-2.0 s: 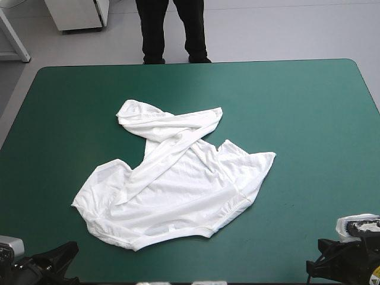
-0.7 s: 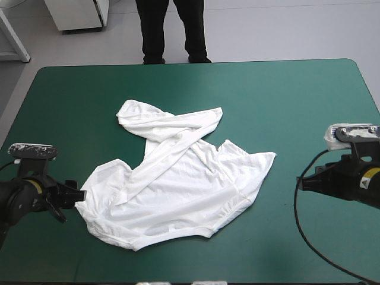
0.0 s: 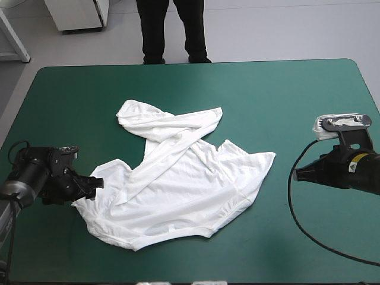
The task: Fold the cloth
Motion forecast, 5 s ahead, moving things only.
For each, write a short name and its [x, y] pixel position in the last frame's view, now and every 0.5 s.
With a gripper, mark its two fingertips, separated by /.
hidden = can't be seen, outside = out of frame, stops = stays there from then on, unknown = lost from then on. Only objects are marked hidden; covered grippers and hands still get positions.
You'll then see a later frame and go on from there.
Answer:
white T-shirt: [172, 180] [172, 180] [173, 180] [173, 180] [173, 180] [173, 179] [174, 157] [179, 151] [186, 156] [188, 160] [183, 161]
left gripper: [64, 200]/[92, 198] [69, 204]/[90, 200] [80, 199]/[84, 199] [80, 201]/[84, 201] [80, 201]/[84, 201] [79, 201]/[84, 200] [67, 168]/[71, 168] outside outside outside outside
right gripper: [313, 163]/[326, 160] [315, 163]/[328, 160] [302, 159]/[321, 158] [271, 162]/[295, 160] [260, 166]/[283, 165] [266, 169]/[270, 167] [277, 136]/[281, 135] outside outside outside outside

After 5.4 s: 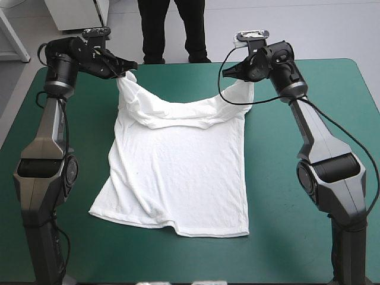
left gripper: [121, 74]/[124, 75] [118, 79]/[124, 79] [99, 53]/[118, 53] [65, 40]/[91, 42] [54, 140]/[84, 142] [62, 177]/[90, 178] [72, 195]/[98, 196] [80, 213]/[101, 212] [95, 212]/[99, 212] stops
right gripper: [248, 81]/[252, 80] [250, 83]/[256, 83] [250, 83]/[268, 84] [268, 86]/[289, 86] [291, 150]/[315, 151] [296, 167]/[320, 168] [296, 173]/[321, 174] [296, 174]/[321, 175] [278, 186]/[301, 187] [229, 220]/[252, 217] [234, 226]/[248, 224]

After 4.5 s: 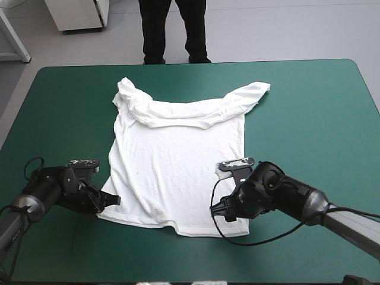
white T-shirt: [180, 162] [180, 162] [180, 162] [184, 148] [190, 128] [192, 114] [186, 113] [191, 62] [188, 19] [198, 67] [196, 78]
left gripper: [95, 212]/[99, 212] [95, 212]/[99, 212] [95, 211]/[99, 211] [77, 154]/[81, 154] [33, 72]/[37, 73] [6, 8]/[9, 10] [27, 2]/[31, 4] outside outside [130, 21]/[134, 22] [130, 63]/[134, 64]
right gripper: [229, 220]/[252, 216] [234, 226]/[248, 223] [239, 231]/[244, 230] outside outside outside outside outside outside [265, 46]/[269, 45] [258, 74]/[262, 74]

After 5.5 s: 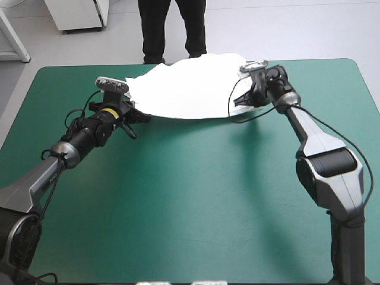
white T-shirt: [195, 89] [199, 121] [202, 149] [200, 158] stops
left gripper: [131, 104]/[134, 105] [115, 167]/[119, 169] [103, 213]/[107, 214] [96, 218]/[104, 220] [81, 213]/[109, 215] [90, 153]/[116, 156] [109, 120]/[132, 123] [113, 138]/[136, 140] [123, 147]/[144, 148] [127, 146]/[141, 147] [132, 145]/[137, 146]
right gripper: [252, 102]/[255, 102] [282, 161]/[286, 160] [301, 209]/[306, 208] [300, 218]/[309, 217] [301, 203]/[328, 201] [301, 157]/[327, 156] [293, 134]/[318, 134] [297, 138]/[320, 138] [296, 135]/[319, 137] [280, 136]/[300, 136] [264, 137]/[282, 136]

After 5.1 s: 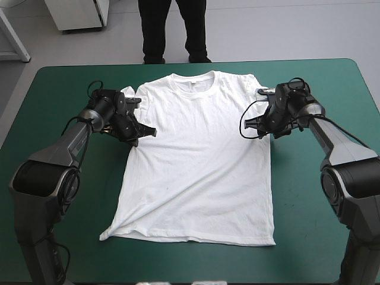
white T-shirt: [199, 160] [199, 161] [200, 154] [203, 128] [203, 104] [203, 82] [209, 89] [211, 118] [210, 137] [210, 154] [210, 160]
left gripper: [132, 145]/[137, 145] [135, 144]/[139, 144] [126, 116]/[130, 117] [109, 73]/[113, 74] [106, 42]/[111, 44] [118, 25]/[122, 26] [133, 61]/[137, 62] [137, 122]/[141, 123] [133, 165]/[138, 166] [130, 195]/[136, 196] [114, 186]/[130, 188]
right gripper: [261, 137]/[279, 136] [264, 141]/[272, 140] [279, 118]/[283, 117] [300, 76]/[304, 75] [302, 44]/[306, 43] [288, 33]/[293, 32] [280, 72]/[284, 72] [281, 129]/[285, 129] [285, 164]/[290, 163] [284, 190]/[290, 190] [289, 188]/[306, 189]

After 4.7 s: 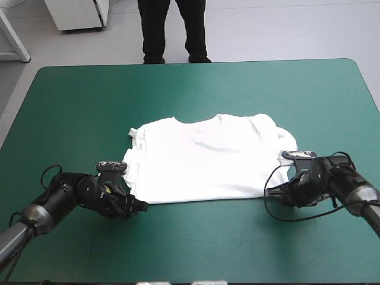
left gripper: [129, 206]/[135, 207] [105, 175]/[126, 177] [100, 162]/[121, 163] [108, 159]/[123, 159] [117, 156]/[126, 156] [125, 153]/[129, 153] [144, 161]/[148, 161] [158, 165]/[166, 165] [142, 155]/[159, 157] [113, 157]/[130, 160] [106, 167]/[124, 170]
right gripper: [283, 200]/[290, 199] [293, 181]/[315, 183] [306, 176]/[328, 177] [309, 176]/[331, 177] [311, 175]/[333, 177] [313, 175]/[335, 176] [313, 175]/[335, 176] [313, 175]/[335, 176] [309, 166]/[330, 167] [299, 146]/[320, 147] [294, 145]/[313, 147]

